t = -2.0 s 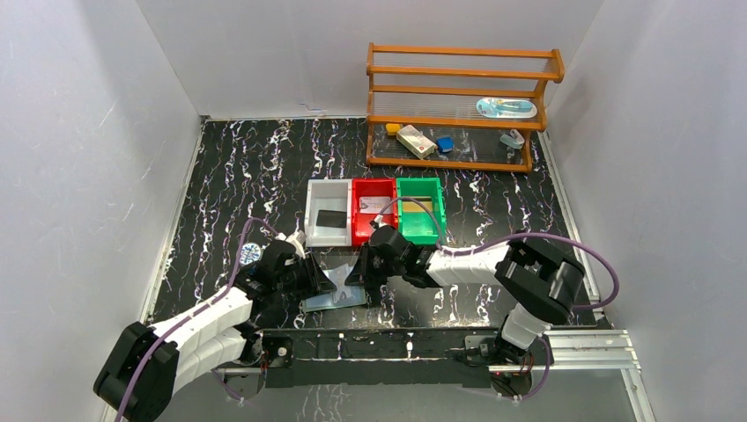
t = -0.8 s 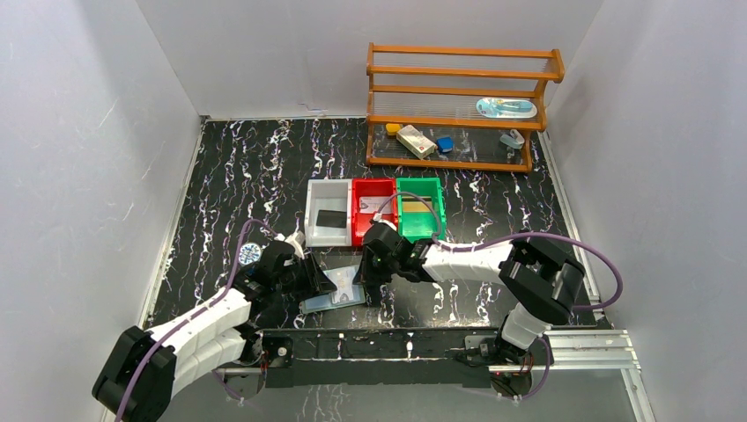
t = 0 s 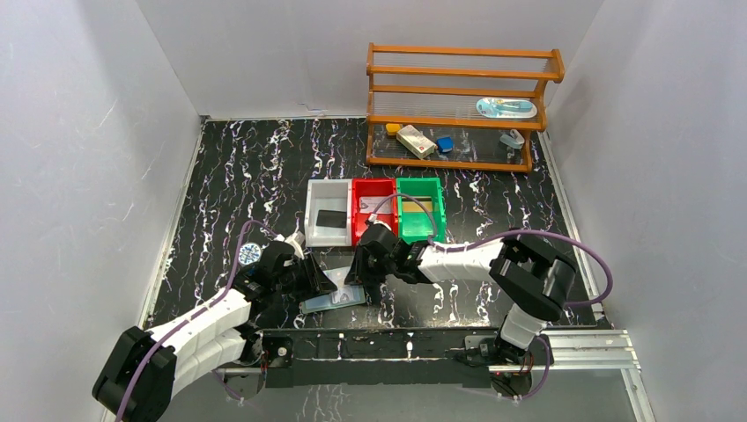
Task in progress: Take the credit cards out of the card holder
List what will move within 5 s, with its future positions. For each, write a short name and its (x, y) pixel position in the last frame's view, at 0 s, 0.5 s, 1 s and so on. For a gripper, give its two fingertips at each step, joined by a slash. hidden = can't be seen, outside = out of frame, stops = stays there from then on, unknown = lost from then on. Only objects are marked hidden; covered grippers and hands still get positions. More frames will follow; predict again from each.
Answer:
light green card holder: (331, 289) (331, 289) (331, 289) (331, 290) (335, 290) (336, 290) (336, 291) (334, 291) (333, 291) (340, 291) (360, 293)
silver credit card: (342, 286) (342, 286) (342, 286) (342, 286) (345, 287) (345, 287) (345, 287) (344, 288) (344, 287) (348, 285) (358, 281)
robot's left gripper: (328, 290)/(336, 287) (328, 290)/(336, 287) (328, 290)/(336, 287) (328, 291)/(334, 288) (333, 291)/(334, 290) (334, 292)/(335, 291) (333, 293)/(334, 292) (319, 289)/(322, 287) (304, 272)/(326, 266) (317, 279)/(333, 274) (347, 303)/(360, 299)
robot's right gripper: (346, 281)/(350, 282) (344, 282)/(349, 283) (345, 282)/(349, 283) (342, 282)/(346, 284) (336, 289)/(339, 290) (354, 281)/(360, 283) (353, 284)/(356, 285) (358, 282)/(359, 283) (352, 286)/(361, 288) (353, 288)/(366, 292) (359, 258)/(372, 263)

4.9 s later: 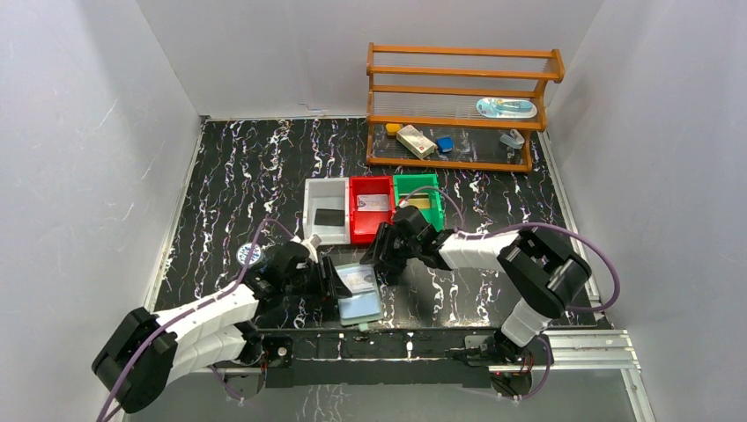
light green card holder: (358, 294) (366, 293) (369, 293) (378, 288) stops
robot's left gripper: (338, 299)/(351, 294) (336, 287)/(355, 284) (324, 272)/(345, 270) (342, 279)/(352, 278) (342, 295)/(355, 295) (344, 276)/(358, 278) (344, 284)/(355, 286) (344, 285)/(353, 286) (344, 285)/(352, 286) (340, 284)/(355, 286) (356, 279)/(366, 280)
robot's right gripper: (361, 261)/(373, 267) (365, 262)/(378, 266) (362, 293)/(372, 298) (367, 284)/(374, 289) (372, 283)/(377, 286) (371, 283)/(376, 285) (371, 283)/(374, 284) (375, 281)/(375, 281) (382, 282)/(382, 282) stops

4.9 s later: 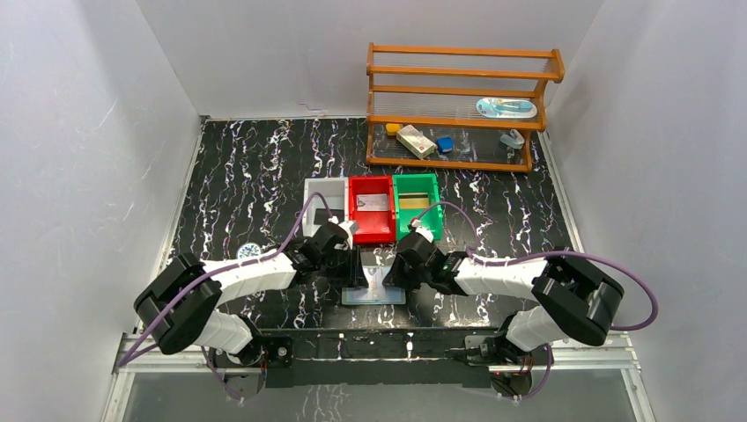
silver credit card: (366, 283) (366, 283) (368, 283) (369, 283) (369, 283) (370, 284) (376, 285) (388, 283) (398, 255) (380, 215) (371, 205)
robot's left gripper: (360, 284)/(366, 284) (362, 285)/(367, 285) (361, 286)/(365, 286) (361, 286)/(365, 286) (362, 286)/(365, 286) (361, 287)/(364, 287) (359, 289)/(363, 289) (350, 291)/(357, 291) (320, 268)/(345, 268) (291, 245)/(325, 246) (283, 242)/(319, 244)
robot's right gripper: (385, 281)/(385, 281) (382, 280)/(384, 281) (378, 279)/(381, 281) (381, 281)/(382, 282) (378, 278)/(381, 280) (373, 284)/(373, 284) (380, 286)/(380, 286) (391, 281)/(391, 281) (401, 251)/(401, 251) (378, 209)/(378, 209) (372, 198)/(372, 198)

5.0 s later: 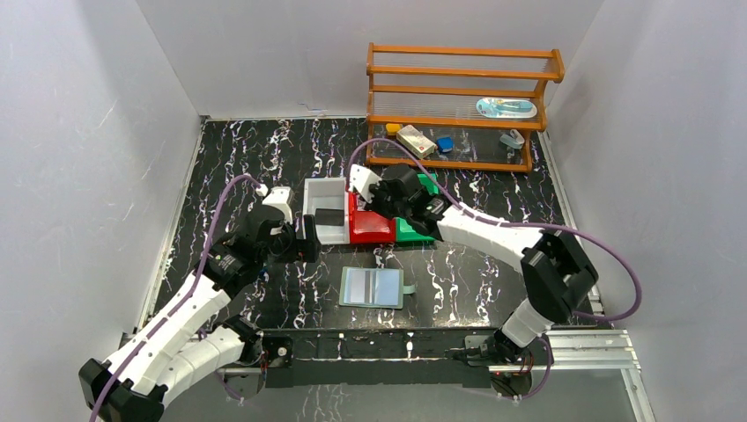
robot's left gripper: (284, 243)/(320, 244) (280, 241)/(316, 241) (276, 239)/(312, 239) (276, 239)/(312, 239) (276, 240)/(312, 240) (276, 240)/(313, 241) (268, 244)/(305, 241) stops
robot's right gripper: (373, 200)/(373, 200) (372, 198)/(372, 198) (371, 199)/(371, 199) (372, 201)/(371, 194) (371, 201)/(373, 183) (362, 204)/(378, 194) (352, 276)/(378, 273) (348, 279)/(372, 278) stops

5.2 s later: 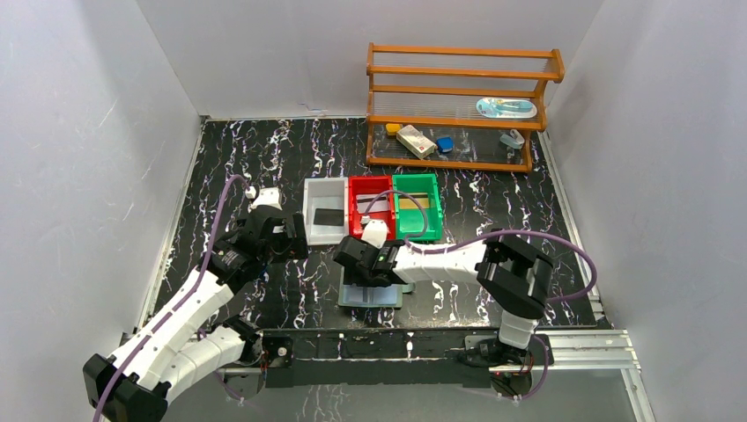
robot's left gripper: (266, 246)/(303, 243) (268, 247)/(305, 244) (278, 247)/(314, 245) (323, 283)/(337, 280) (336, 289)/(346, 287) (336, 290)/(344, 287) (335, 288)/(343, 285) (337, 291)/(345, 289) (333, 291)/(342, 289) (338, 280)/(349, 279) (352, 290)/(361, 289)

